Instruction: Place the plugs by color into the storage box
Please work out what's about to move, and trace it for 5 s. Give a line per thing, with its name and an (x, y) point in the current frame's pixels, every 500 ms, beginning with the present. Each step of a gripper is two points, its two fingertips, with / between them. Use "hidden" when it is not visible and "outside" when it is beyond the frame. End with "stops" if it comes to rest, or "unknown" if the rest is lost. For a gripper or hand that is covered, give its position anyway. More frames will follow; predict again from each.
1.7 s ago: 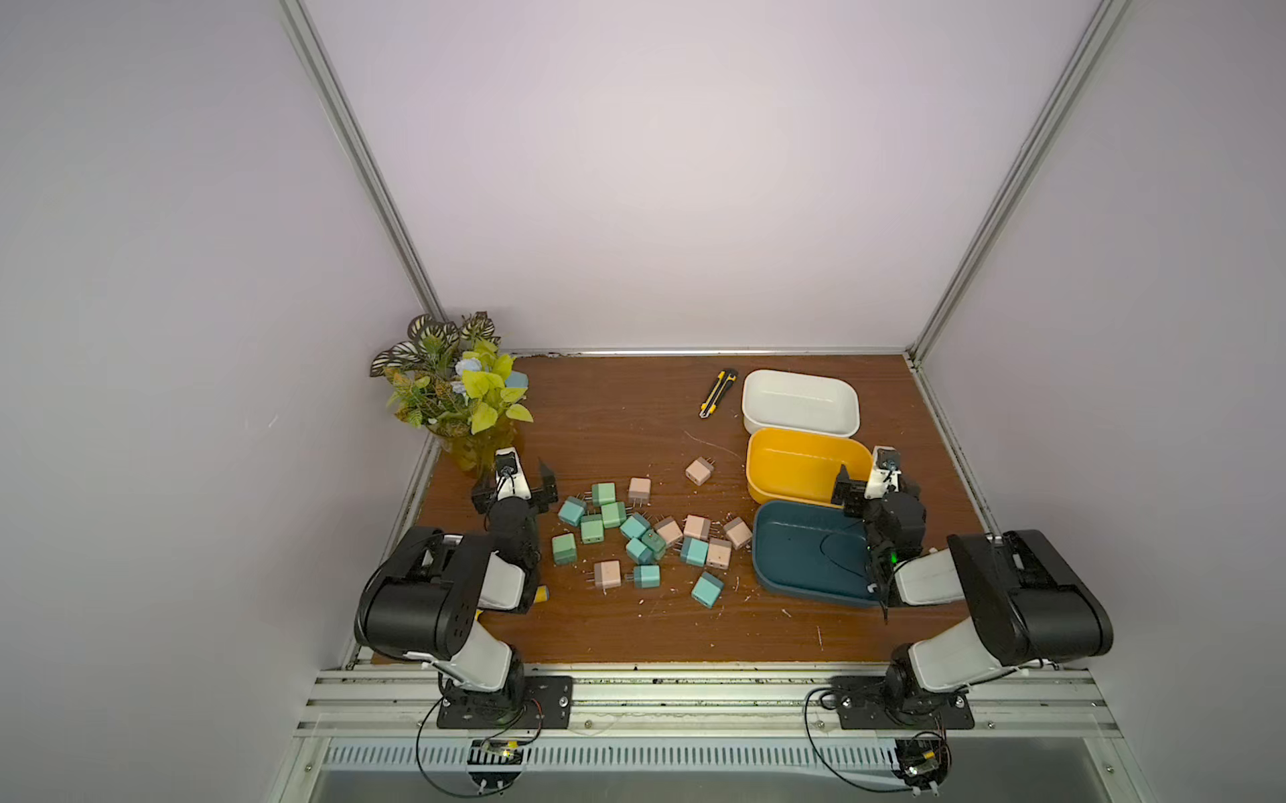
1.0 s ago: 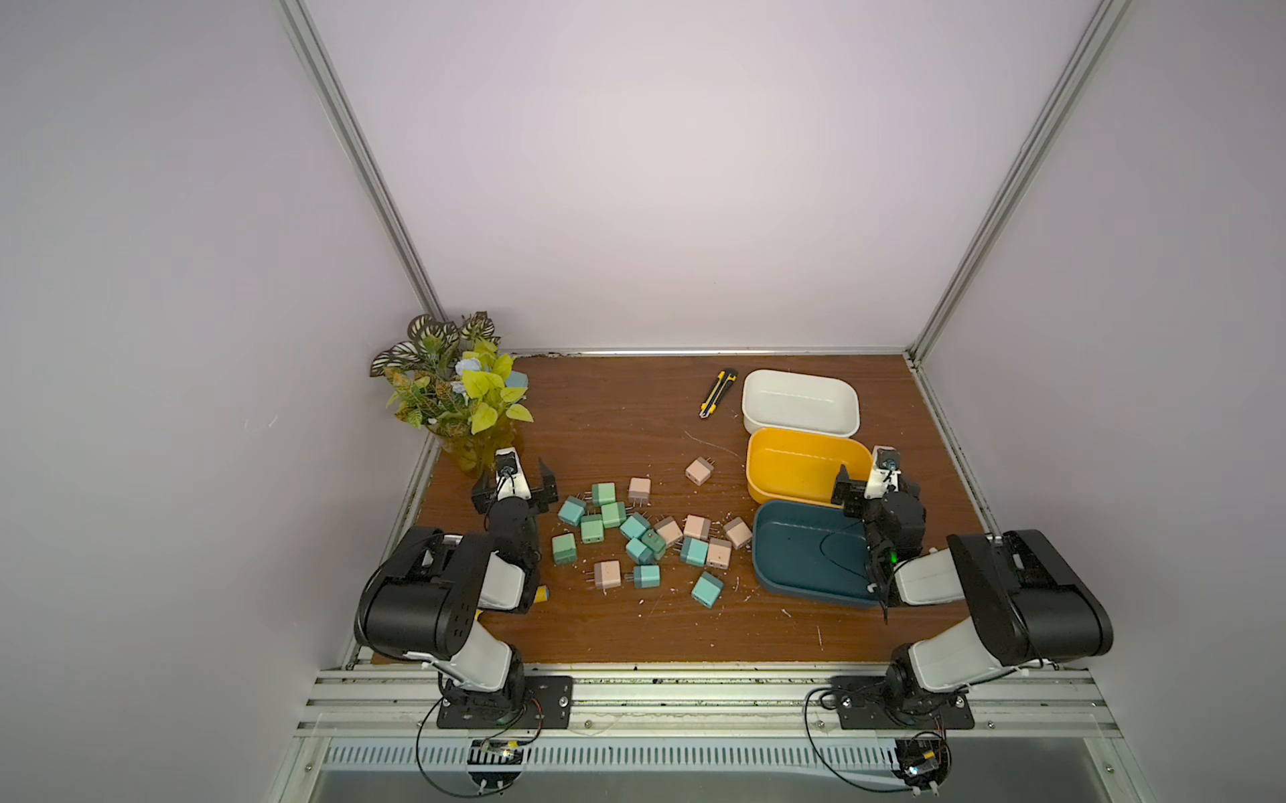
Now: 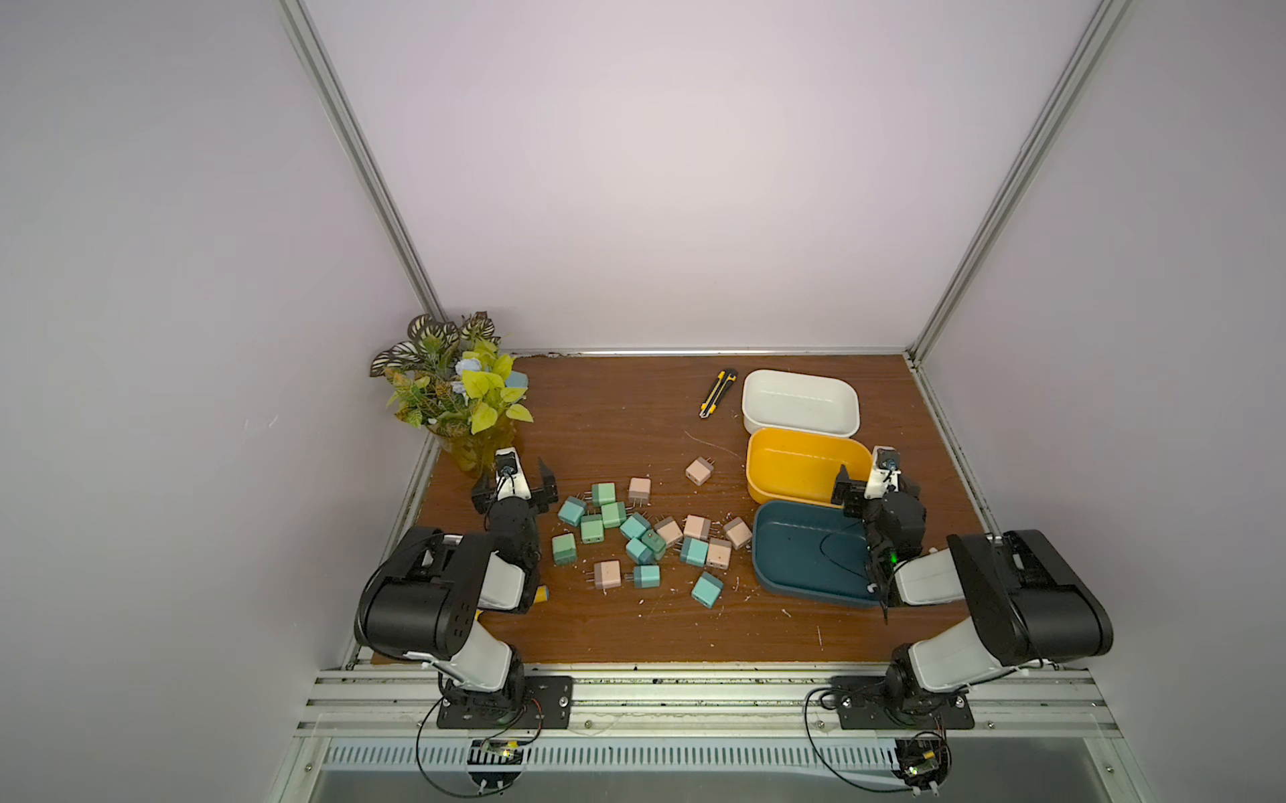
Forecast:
robot's left gripper: (488, 471)/(538, 460) (488, 471)/(538, 460) (481, 463)/(532, 452) (530, 400)/(577, 401) (566, 448)/(602, 460) (573, 479)/(608, 495) (586, 482)/(612, 495) (601, 501)/(623, 521) (611, 505)/(632, 526) (615, 511)/(635, 529) (617, 516)/(637, 534)
robot's right gripper: (843, 468)/(893, 473) (843, 468)/(893, 473) (852, 443)/(900, 448) (844, 426)/(886, 431) (761, 433)/(796, 428) (705, 460)/(739, 450) (702, 467)/(728, 459) (689, 563)/(716, 543) (690, 580)/(716, 559) (692, 589)/(717, 567) (692, 597)/(713, 575)

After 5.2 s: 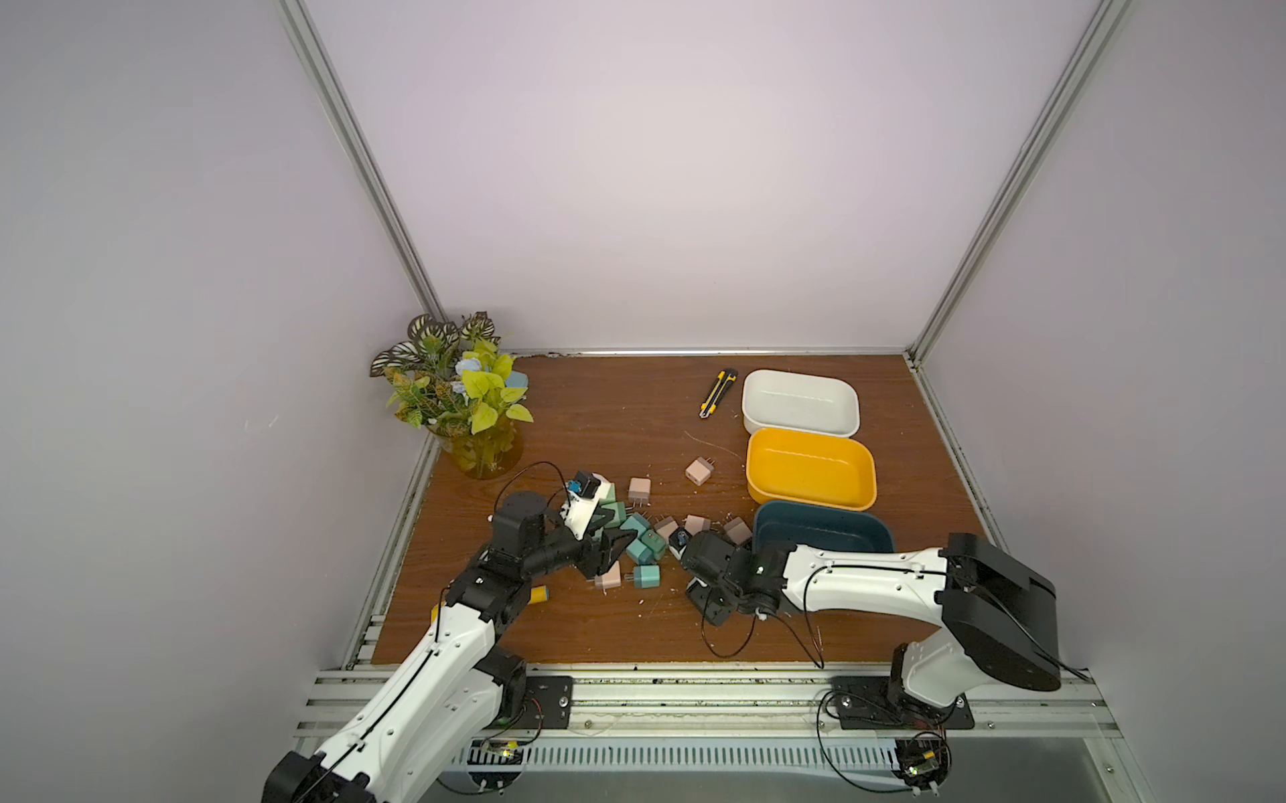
teal plug: hidden (697, 572) (700, 572) (715, 556) (759, 535) (791, 533) (784, 544) (776, 545) (770, 546) hidden hidden
robot's left gripper: (617, 516)/(637, 534) (616, 516)/(636, 534) (627, 527)/(648, 548) (640, 509)/(663, 530) (645, 486)/(670, 505) (656, 487)/(680, 505) (657, 489)/(681, 507) (657, 491)/(680, 509) (654, 510)/(678, 524) (636, 533)/(663, 541) (628, 554)/(656, 561)
robot's right gripper: (693, 598)/(712, 578) (693, 591)/(711, 571) (692, 582)/(710, 564) (701, 570)/(722, 552) (751, 541)/(775, 533) (788, 538)/(813, 538) (773, 531)/(815, 532) (767, 519)/(804, 520) (749, 507)/(781, 505) (719, 524)/(748, 516) (715, 525)/(746, 516)

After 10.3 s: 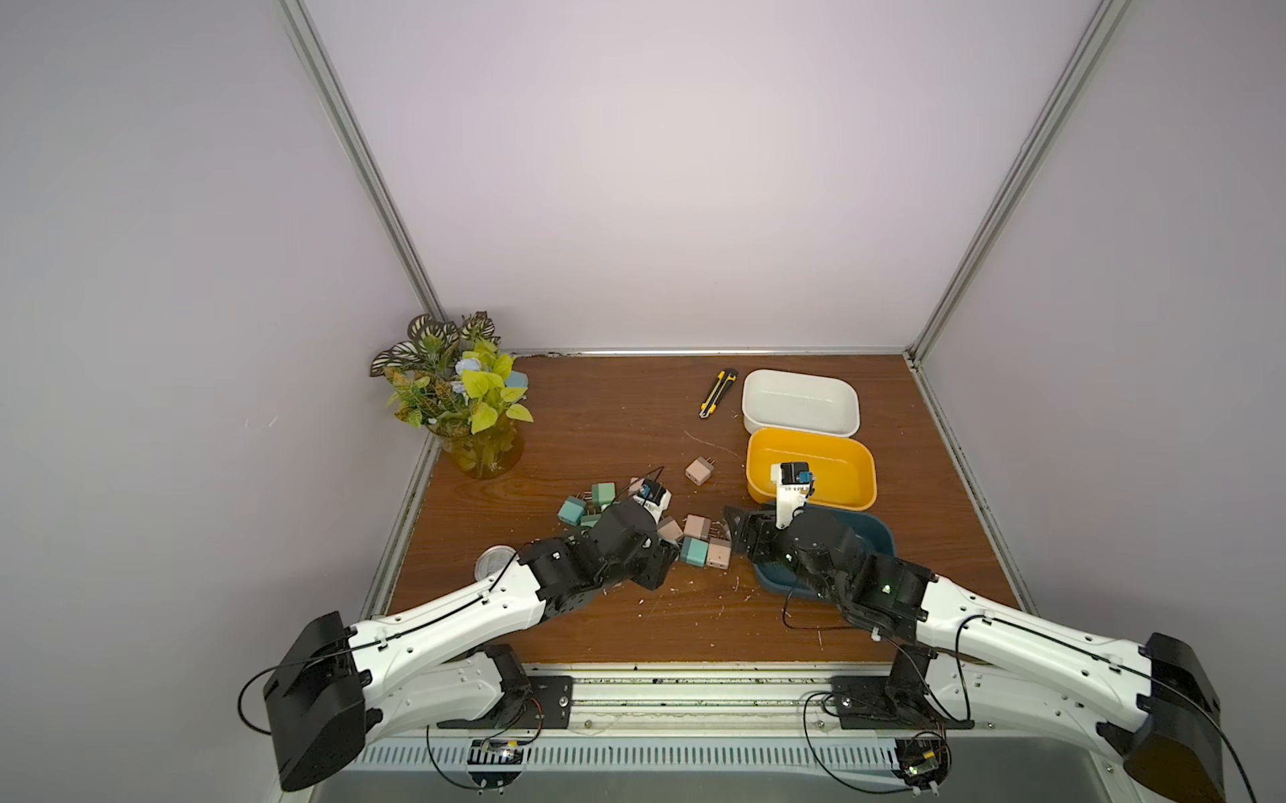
robot's left gripper: (653, 541)/(676, 551) (693, 522)/(715, 532) (762, 518)/(783, 532) (798, 533)/(821, 549) (804, 523)/(831, 543) (799, 515)/(826, 536) (770, 516)/(796, 537) (707, 497)/(736, 519) (656, 469)/(684, 484) (617, 438)/(644, 444) (632, 448)/(657, 456)
robot's right gripper: (725, 508)/(759, 506) (759, 506)/(789, 506) (795, 523)/(826, 528) (834, 523)/(868, 531) (838, 526)/(873, 535) (825, 525)/(857, 532) (797, 518)/(826, 519) (758, 486)/(785, 484) (721, 487)/(751, 483) (677, 462)/(715, 459) (676, 466)/(711, 463)

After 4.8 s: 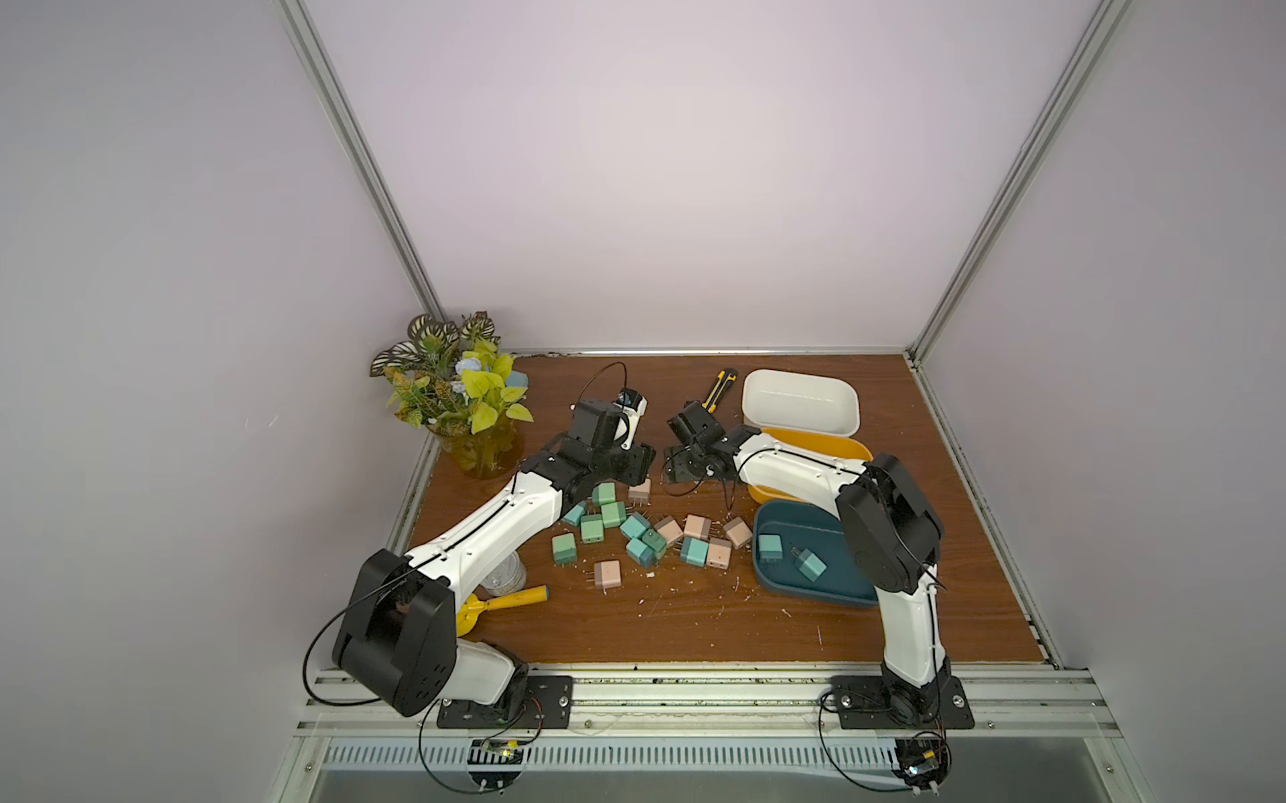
robot's left gripper: (628, 446)/(654, 454) (635, 451)/(660, 459) (636, 454)/(660, 462) (638, 455)/(661, 463) (637, 457)/(660, 465) (636, 458)/(660, 466) (638, 461)/(661, 469) (652, 465)/(674, 473) (673, 479)/(694, 491) (670, 473)/(691, 486) (653, 479)/(675, 497)
robot's right gripper: (673, 463)/(709, 459) (676, 462)/(712, 460) (681, 464)/(714, 462) (686, 462)/(705, 461) (671, 462)/(690, 461) (666, 476)/(684, 475) (685, 452)/(705, 450) (751, 453)/(772, 454) (773, 446)/(807, 451) (764, 461)/(798, 468) (745, 456)/(773, 457)

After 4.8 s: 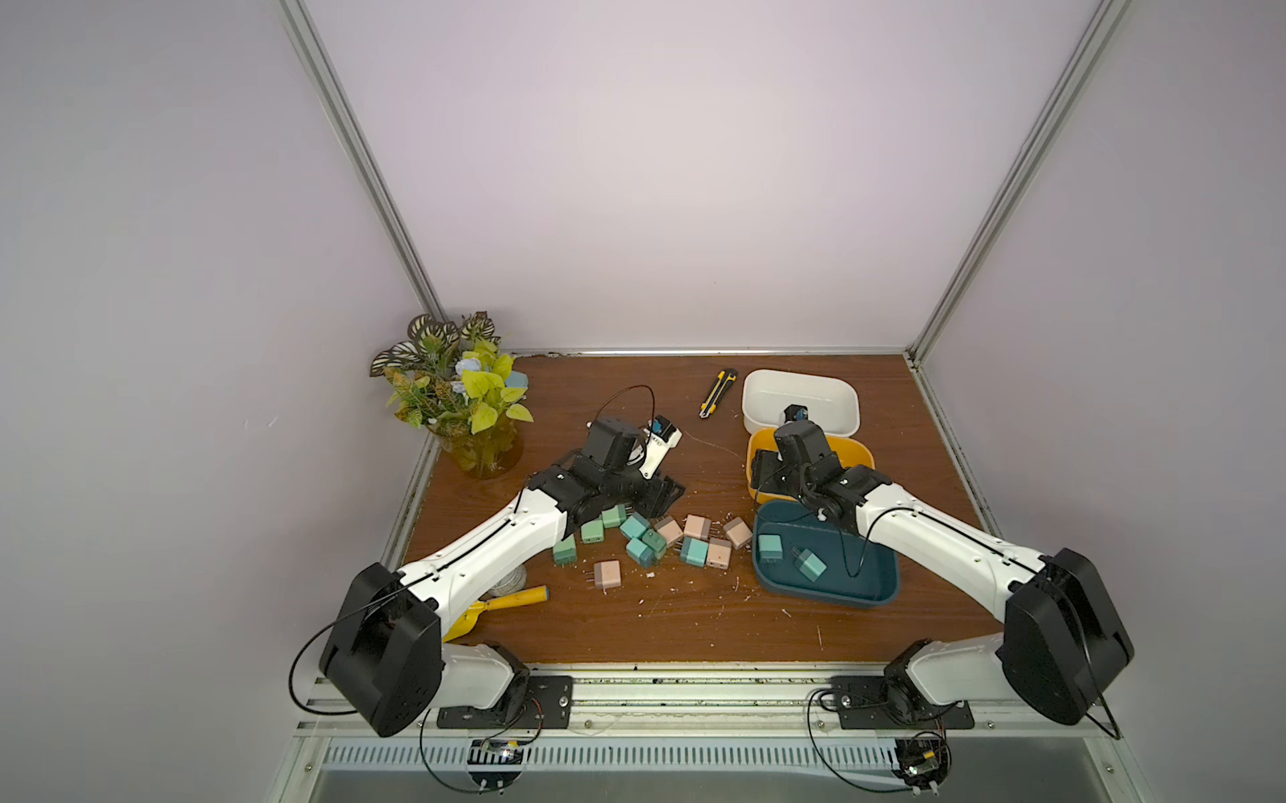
robot's left gripper: (663, 476)/(685, 491) (647, 497)/(667, 517) (643, 500)/(663, 520) (644, 511)/(663, 530) (648, 519)/(666, 537) (653, 531)/(668, 546) (652, 529)/(668, 544) (652, 532)/(666, 545) (659, 508)/(674, 521) (701, 441)/(718, 451) (769, 369)/(784, 376)
robot's right gripper: (753, 461)/(783, 465) (740, 462)/(765, 462) (720, 509)/(739, 500) (715, 540)/(731, 525) (713, 537)/(729, 521) (711, 537)/(727, 521) (703, 541)/(718, 523) (703, 534)/(719, 517) (706, 508)/(726, 494) (766, 455)/(789, 453) (812, 417)/(834, 423)

